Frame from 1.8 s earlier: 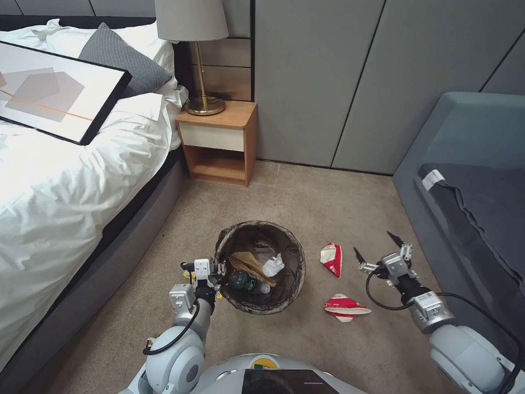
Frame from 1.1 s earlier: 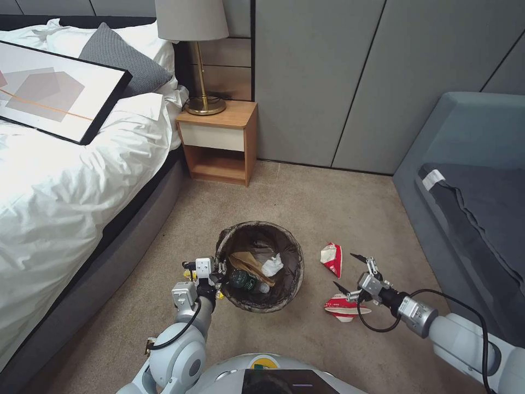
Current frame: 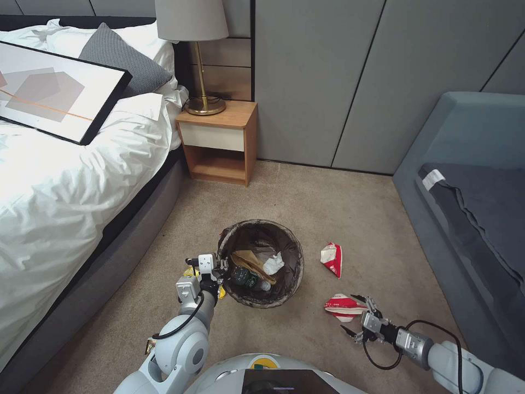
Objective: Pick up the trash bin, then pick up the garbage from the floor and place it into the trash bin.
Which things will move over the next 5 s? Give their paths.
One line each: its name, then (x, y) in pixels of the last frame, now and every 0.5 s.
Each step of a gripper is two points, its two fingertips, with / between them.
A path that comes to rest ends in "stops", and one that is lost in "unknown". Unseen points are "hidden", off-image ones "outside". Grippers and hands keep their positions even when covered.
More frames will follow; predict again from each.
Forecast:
round trash bin with black liner: (260, 263) (261, 263) (261, 263) (262, 265) (262, 265) (264, 266) (267, 269) (272, 274) (274, 277) stops
red and white striped paper package: (345, 308) (345, 308) (345, 308) (345, 308) (345, 307) (346, 290) (349, 251) (357, 195) (340, 181) (304, 202) (268, 223)
robot's left gripper: (228, 251)/(229, 251) (228, 250)/(229, 250) (229, 250)/(230, 250) (230, 251)/(231, 251) (231, 251)/(232, 251) (231, 250)/(232, 250) (232, 250)/(232, 250) (239, 257)/(239, 257) (243, 262)/(244, 262) (242, 261)/(242, 261) (240, 259)/(240, 259)
robot's right gripper: (351, 284)/(341, 315) (354, 302)/(344, 331) (357, 306)/(347, 334) (356, 303)/(345, 329) (349, 303)/(342, 317) (346, 308)/(345, 310) (346, 304)/(346, 304) (361, 208)/(360, 208) (357, 145)/(356, 145) (299, 186)/(299, 187) (277, 225)/(277, 225)

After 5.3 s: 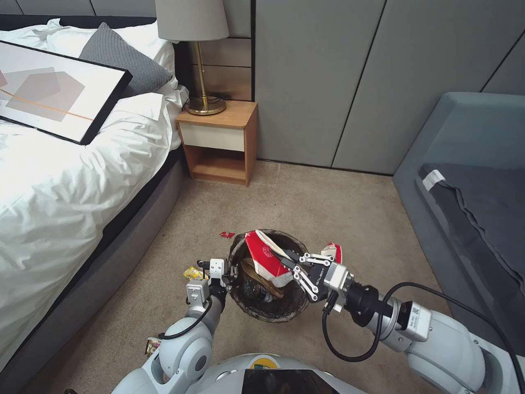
red and white striped paper package: (269, 257) (276, 263) (275, 291) (272, 291) (269, 291) (265, 287) stops
crumpled red and white paper bag: (332, 259) (332, 259) (332, 259) (332, 259) (332, 259) (332, 259) (333, 261) (335, 270) (338, 281) (340, 285) (340, 287)
small red wrapper: (227, 235) (227, 235) (227, 235) (227, 235) (227, 235) (227, 235) (227, 236) (226, 243) (225, 251) hidden hidden
yellow snack wrapper: (205, 283) (205, 283) (205, 283) (205, 283) (205, 283) (205, 283) (205, 285) (203, 296) (201, 310) (200, 315) (199, 318)
robot's right gripper: (276, 251)/(276, 251) (282, 260)/(281, 260) (288, 248)/(279, 264) (312, 206)/(283, 235) (406, 190)/(361, 194) (397, 235)/(356, 236) (392, 248)/(352, 248) (392, 246)/(353, 245) (395, 245)/(355, 243) (396, 242)/(356, 241) (388, 246)/(352, 247)

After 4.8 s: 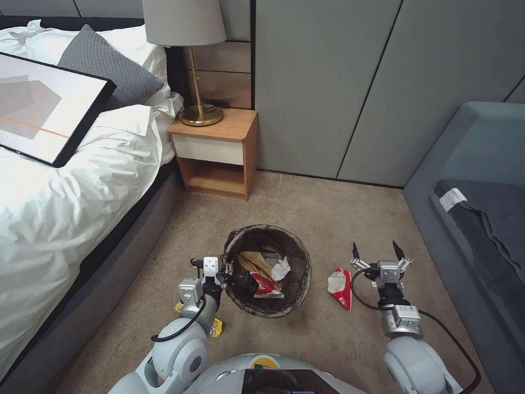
crumpled red and white paper bag: (340, 287) (340, 287) (340, 287) (340, 287) (340, 287) (340, 287) (340, 286) (341, 282) (343, 278) (358, 249) (367, 193)
robot's right gripper: (396, 241)/(356, 241) (376, 253)/(345, 254) (362, 262)/(334, 261) (361, 274)/(334, 272) (350, 278)/(325, 275) (345, 279)/(320, 275) (345, 278)/(324, 274) (338, 272)/(330, 271) (337, 271)/(337, 271) (354, 249)/(354, 249) (374, 178)/(374, 178)

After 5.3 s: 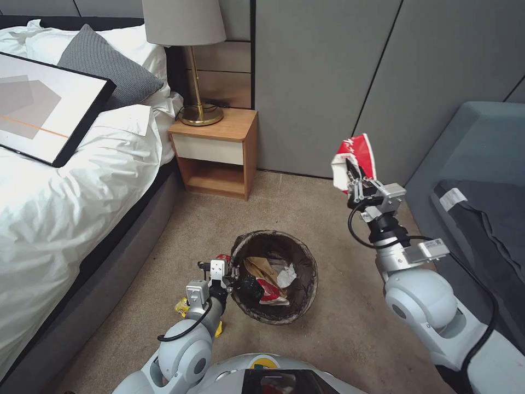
round trash bin with black liner: (274, 277) (274, 277) (275, 276) (273, 273) (273, 272) (273, 271) (272, 270) (267, 268) (263, 266) stops
red and white striped paper package: (272, 292) (272, 292) (273, 291) (272, 288) (272, 287) (272, 286) (270, 285) (265, 282) (260, 279) stops
crumpled red and white paper bag: (354, 165) (305, 187) (281, 239) (270, 255) (268, 264) (267, 279) (267, 278) (263, 276) (258, 273) stops
yellow snack wrapper: (199, 318) (199, 318) (199, 318) (199, 318) (199, 318) (199, 318) (199, 318) (199, 318) (199, 318) (204, 316) (211, 313)
robot's left gripper: (241, 258)/(241, 258) (241, 257)/(242, 257) (242, 256)/(243, 256) (241, 255)/(241, 255) (240, 254)/(241, 254) (240, 253)/(240, 253) (239, 252)/(240, 252) (234, 250)/(235, 250) (231, 249)/(231, 249) stops
robot's right gripper: (352, 160)/(352, 160) (300, 192)/(300, 192) (272, 243)/(272, 244) (264, 253)/(264, 253) (261, 257)/(256, 264) (271, 251)/(254, 272) (328, 193)/(295, 208) (404, 196)/(359, 199) (397, 232)/(355, 231) (392, 246)/(352, 243) (388, 246)/(348, 243)

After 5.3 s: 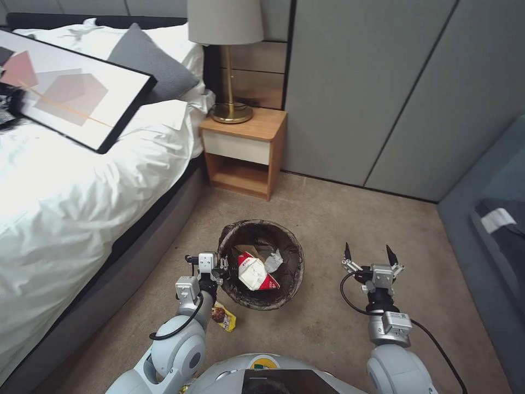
red and white striped paper package: (258, 278) (258, 278) (258, 277) (258, 277) (258, 277) (258, 277) (260, 281) (262, 284) (263, 284) stops
small red wrapper: hidden hidden hidden (331, 272) (331, 272) (331, 272) (336, 293) (341, 314) stops
yellow snack wrapper: (216, 311) (246, 306) (275, 308) (291, 311) (291, 311) (291, 311) (290, 327) (289, 342) stops
shiny gold and brown wrapper: (176, 391) (198, 367) (221, 350) (234, 341) (234, 341) (234, 341) (230, 347) (226, 353) stops
robot's right gripper: (387, 246)/(348, 243) (386, 245)/(347, 242) (386, 244)/(348, 241) (390, 245)/(351, 241) (400, 253)/(361, 247) (403, 268)/(365, 261) (404, 265)/(366, 259) (405, 263)/(365, 257) (403, 266)/(364, 260) (379, 263)/(348, 267) (371, 275)/(344, 285)

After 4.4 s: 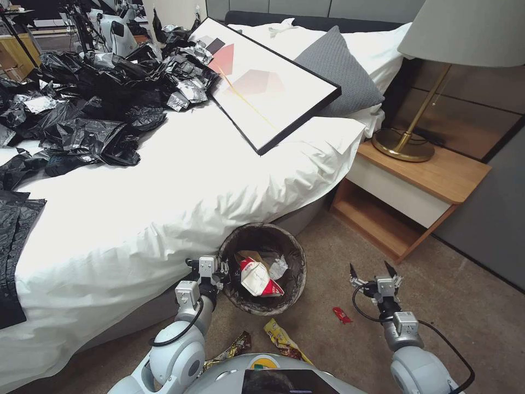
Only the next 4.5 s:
small red wrapper: (341, 314) (341, 314) (341, 314) (341, 314) (341, 314) (341, 314) (339, 315) (337, 316) (336, 311) (337, 303)
robot's right gripper: (384, 262)/(351, 264) (371, 272)/(344, 281) (369, 287)/(345, 299) (356, 295)/(334, 310) (350, 304)/(330, 320) (350, 307)/(330, 323) (345, 309)/(329, 322) (337, 317)/(331, 320) (335, 314)/(335, 315) (336, 305)/(336, 305)

